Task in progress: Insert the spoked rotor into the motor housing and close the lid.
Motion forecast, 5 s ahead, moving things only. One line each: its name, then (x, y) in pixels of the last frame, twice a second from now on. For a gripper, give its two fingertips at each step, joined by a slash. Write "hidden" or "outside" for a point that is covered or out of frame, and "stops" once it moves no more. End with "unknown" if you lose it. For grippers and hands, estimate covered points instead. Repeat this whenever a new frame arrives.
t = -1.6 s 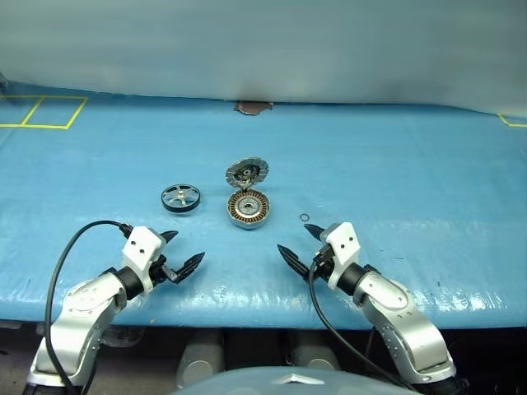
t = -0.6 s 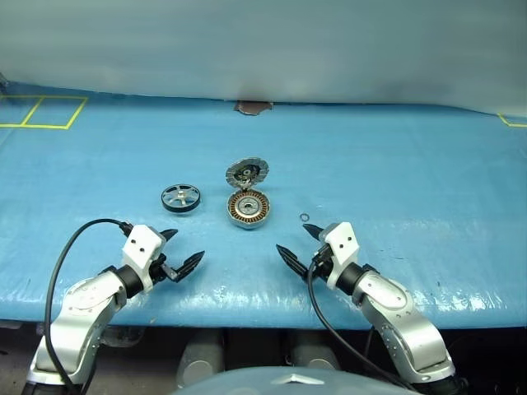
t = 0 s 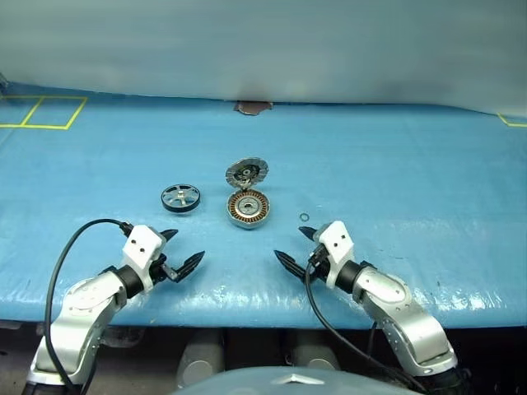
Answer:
motor housing with attached lid: (248, 196) (246, 196) (245, 196) (244, 196) (244, 196) (244, 196) (244, 197) (242, 207) (237, 220) stops
left gripper: (178, 230)/(205, 251) (179, 235)/(206, 256) (180, 240)/(207, 261) (182, 243)/(209, 265) (184, 241)/(210, 264) (186, 240)/(212, 264) stops
right gripper: (274, 250)/(298, 228) (265, 246)/(281, 219) (257, 243)/(263, 210) (250, 239)/(249, 202) (250, 237)/(249, 198) (249, 237)/(249, 198) (251, 237)/(248, 200) (249, 237)/(244, 206) (247, 251)/(239, 220) (247, 255)/(239, 217) (248, 255)/(244, 211)

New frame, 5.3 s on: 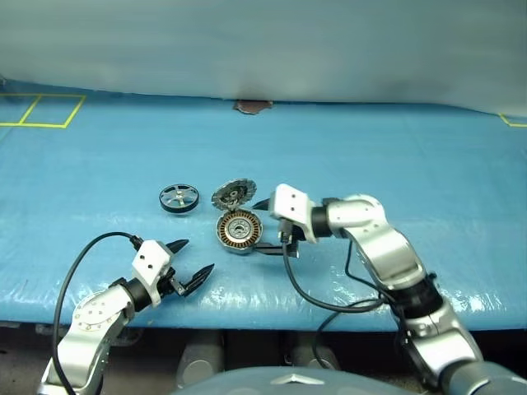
small ring washer: hidden (300, 216) (299, 217) (297, 217) (255, 206) (238, 216) (234, 225) (234, 227) (235, 228) (236, 228) hidden
right gripper: (253, 249)/(252, 207) (282, 214)/(311, 198) (286, 215)/(310, 207) (289, 218)/(299, 214) (252, 208)/(260, 200) (235, 217)/(241, 213) (232, 226)/(236, 223) (231, 229)/(236, 223) (229, 224)/(234, 216) (230, 219)/(234, 214) (232, 228)/(235, 224)

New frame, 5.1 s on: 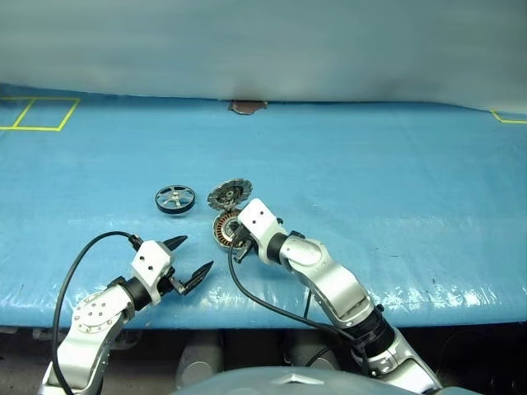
left gripper: (188, 236)/(213, 261) (188, 236)/(213, 261) (188, 236)/(214, 261) (187, 238)/(212, 263) (184, 235)/(209, 260) (187, 222)/(213, 249) (182, 203)/(198, 226) (176, 184)/(183, 204) (178, 180)/(176, 198) (177, 183)/(171, 204) (177, 181)/(168, 209)
right gripper: (232, 230)/(236, 226) (236, 225)/(239, 222) (236, 226)/(239, 223) (231, 228)/(234, 225) (233, 229)/(236, 225) (232, 227)/(235, 224) (246, 225)/(249, 222) (260, 223)/(263, 220) (269, 221)/(271, 218) (271, 222)/(274, 219) (273, 222)/(276, 219)

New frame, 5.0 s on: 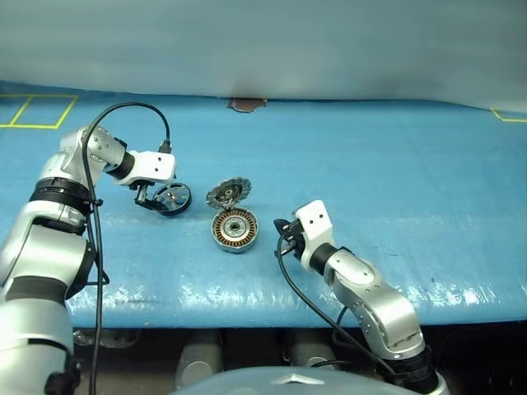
left gripper: (177, 181)/(168, 209) (178, 180)/(171, 211) (181, 181)/(174, 211) (182, 185)/(176, 211) (183, 176)/(176, 204) (187, 160)/(176, 192) (191, 174)/(170, 202) (192, 188)/(168, 209) (192, 191)/(168, 213) (192, 190)/(166, 216) (193, 184)/(162, 211)

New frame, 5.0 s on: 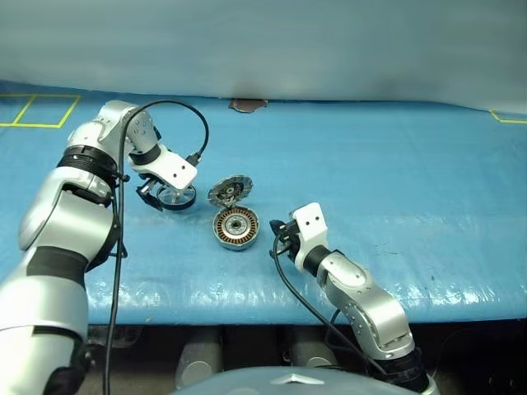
spoked rotor with black rim: (176, 196) (176, 196) (176, 196) (177, 196) (179, 197) (177, 195) (179, 194) (170, 186) (161, 177) (153, 188) (183, 196)
left gripper: (193, 184)/(162, 211) (189, 182)/(175, 196) (189, 184)/(173, 198) (189, 185)/(175, 199) (191, 188)/(178, 202) (189, 190)/(174, 203) (190, 190)/(176, 202) (181, 182)/(167, 194) (171, 174)/(157, 185) (162, 185)/(149, 199) (191, 192)/(182, 210)

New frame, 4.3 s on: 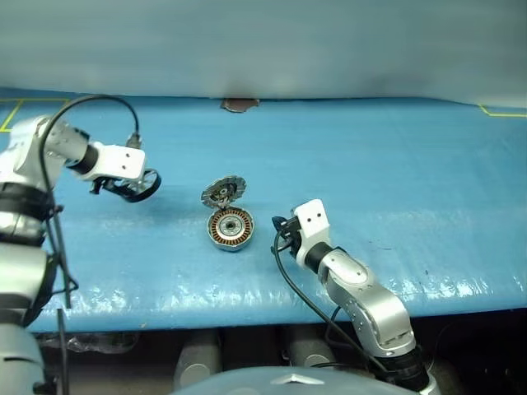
spoked rotor with black rim: (141, 185) (171, 193) (201, 200) (226, 211) (228, 214) (231, 216) (232, 218) (234, 226) (237, 233) stops
left gripper: (150, 182)/(136, 194) (179, 189)/(169, 205) (208, 197)/(202, 217) (233, 206)/(228, 228) (236, 208)/(229, 228) (238, 210)/(231, 228) (240, 211)/(232, 229) (240, 217)/(232, 239) (240, 218)/(230, 249) (228, 232)/(221, 253) (215, 247)/(213, 257)
right gripper: (272, 219)/(274, 216) (271, 219)/(274, 216) (271, 218)/(273, 216) (272, 221)/(274, 219) (274, 228)/(277, 225) (275, 231)/(278, 229) (273, 230)/(276, 228) (274, 229)/(276, 227) (274, 228)/(277, 225) (266, 224)/(268, 221) (258, 219)/(260, 217)

